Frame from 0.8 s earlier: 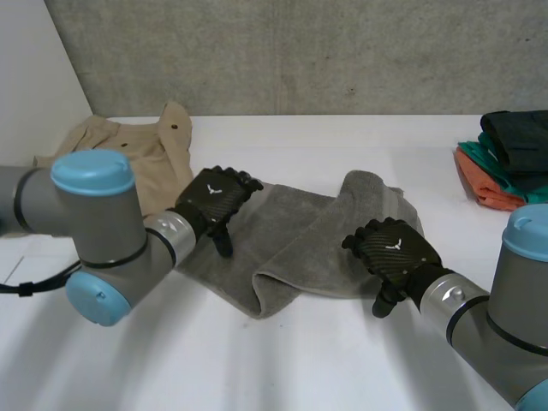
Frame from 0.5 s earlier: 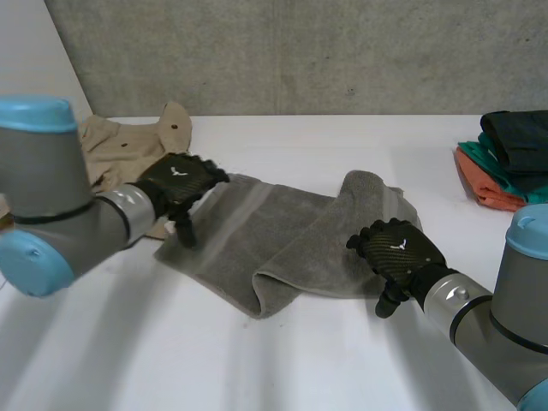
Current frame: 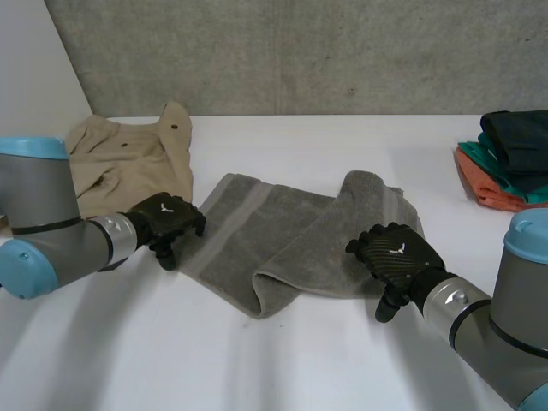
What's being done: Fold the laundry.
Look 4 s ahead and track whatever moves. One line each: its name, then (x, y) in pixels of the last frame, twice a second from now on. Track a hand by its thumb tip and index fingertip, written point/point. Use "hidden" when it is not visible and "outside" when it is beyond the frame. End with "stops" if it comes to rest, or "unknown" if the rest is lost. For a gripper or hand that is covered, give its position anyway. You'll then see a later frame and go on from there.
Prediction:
gray towel: (300, 241) (300, 241) (305, 240) (310, 238) (312, 237) (306, 236) (293, 220) (284, 175) (310, 100)
left robot hand: (170, 265)/(200, 233) (176, 271)/(204, 238) (175, 244)/(195, 218) (174, 217)/(186, 199) (172, 201)/(179, 186) (167, 199)/(173, 185) (138, 181)/(143, 167) (93, 136)/(97, 122) (104, 81)/(107, 67)
right robot hand: (383, 318)/(348, 250) (384, 319)/(350, 251) (401, 311)/(374, 255) (419, 304)/(397, 259) (426, 298)/(407, 259) (424, 277)/(407, 248) (466, 228)/(458, 216) (541, 172)/(534, 157) (525, 84)/(517, 71)

